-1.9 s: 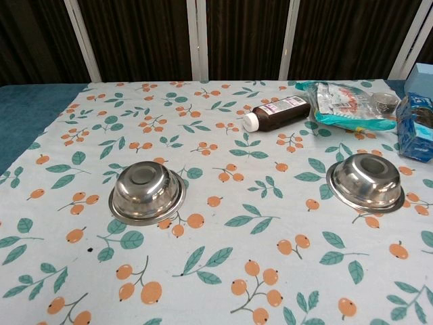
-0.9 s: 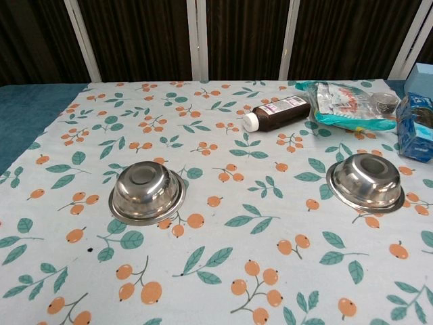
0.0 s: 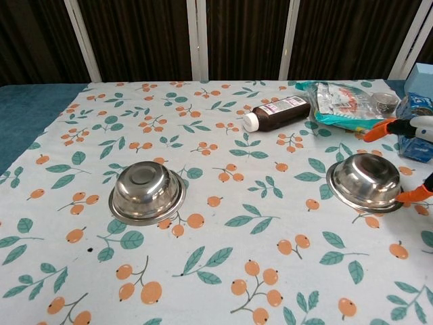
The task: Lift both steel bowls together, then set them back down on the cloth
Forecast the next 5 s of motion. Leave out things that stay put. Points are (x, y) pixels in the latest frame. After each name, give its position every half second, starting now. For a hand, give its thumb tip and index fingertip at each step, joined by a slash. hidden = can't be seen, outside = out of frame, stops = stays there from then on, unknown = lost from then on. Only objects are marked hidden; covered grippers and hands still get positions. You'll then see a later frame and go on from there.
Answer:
steel bowl: (147, 193) (147, 193) (147, 193) (147, 193) (147, 193) (147, 193) (147, 195) (143, 197) (143, 175) (161, 128) (173, 63)
steel bowl: (366, 183) (366, 183) (365, 185) (366, 179) (373, 168) (386, 156) (398, 147) (401, 142) (402, 133) (378, 97) (343, 36)
left robot hand: outside outside outside (0, 173)/(2, 100) (35, 191)/(67, 120) (97, 214)/(146, 148) (136, 225)/(181, 163) (135, 225)/(176, 171) (137, 202)/(171, 152) (159, 151)/(179, 95) (179, 85)/(185, 24)
right robot hand: (396, 198)/(365, 139) (374, 206)/(345, 150) (369, 206)/(343, 156) (369, 201)/(342, 152) (377, 191)/(349, 140) (389, 179)/(361, 128) (400, 169)/(374, 118) (403, 165)/(378, 114) (403, 154)/(381, 104) (379, 106)/(363, 66) (357, 19)/(357, 11)

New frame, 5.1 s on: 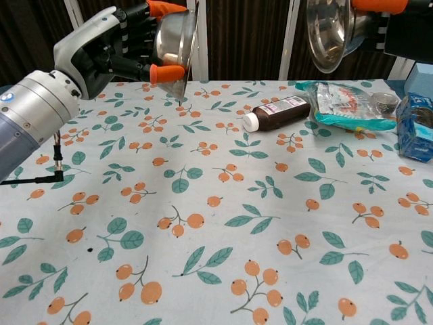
steel bowl: (176, 50) (206, 37) (237, 44) (242, 48) (236, 45) (250, 42) (236, 38) (246, 42) (210, 48) (175, 98) (138, 143)
steel bowl: (336, 24) (303, 41) (286, 45) (282, 40) (284, 38) (280, 41) (288, 38) (290, 44) (316, 46) (338, 90) (345, 135)
left robot hand: (183, 72)/(186, 9) (218, 60)/(196, 0) (250, 69)/(229, 0) (252, 78)/(234, 1) (247, 78)/(229, 0) (260, 74)/(242, 0) (247, 71)/(230, 0) (254, 77)/(238, 0) (215, 84)/(209, 10) (174, 128)/(196, 64) (138, 167)/(163, 121)
right robot hand: (353, 2)/(355, 0) (317, 25)/(321, 12) (296, 29)/(303, 15) (296, 21)/(301, 8) (301, 20)/(305, 6) (295, 29)/(298, 13) (310, 19)/(312, 4) (308, 26)/(309, 10) (337, 33)/(328, 9) (350, 105)/(317, 59) (358, 155)/(321, 112)

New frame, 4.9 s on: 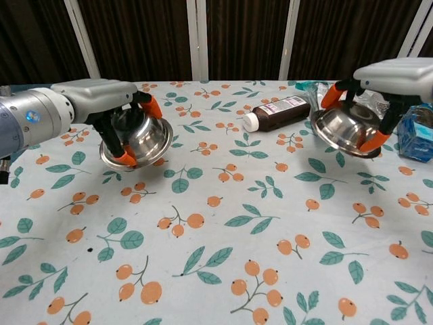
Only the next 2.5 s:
steel bowl: (136, 139) (147, 159) (160, 168) stops
steel bowl: (347, 129) (336, 157) (336, 163) (330, 164) (327, 165) (327, 165)
left robot hand: (135, 164)/(160, 117) (147, 181)/(171, 138) (168, 182)/(197, 125) (141, 153)/(173, 92) (124, 136)/(158, 72) outside
right robot hand: (361, 150)/(323, 106) (346, 177)/(313, 135) (345, 182)/(313, 143) (352, 153)/(323, 101) (357, 135)/(329, 77) outside

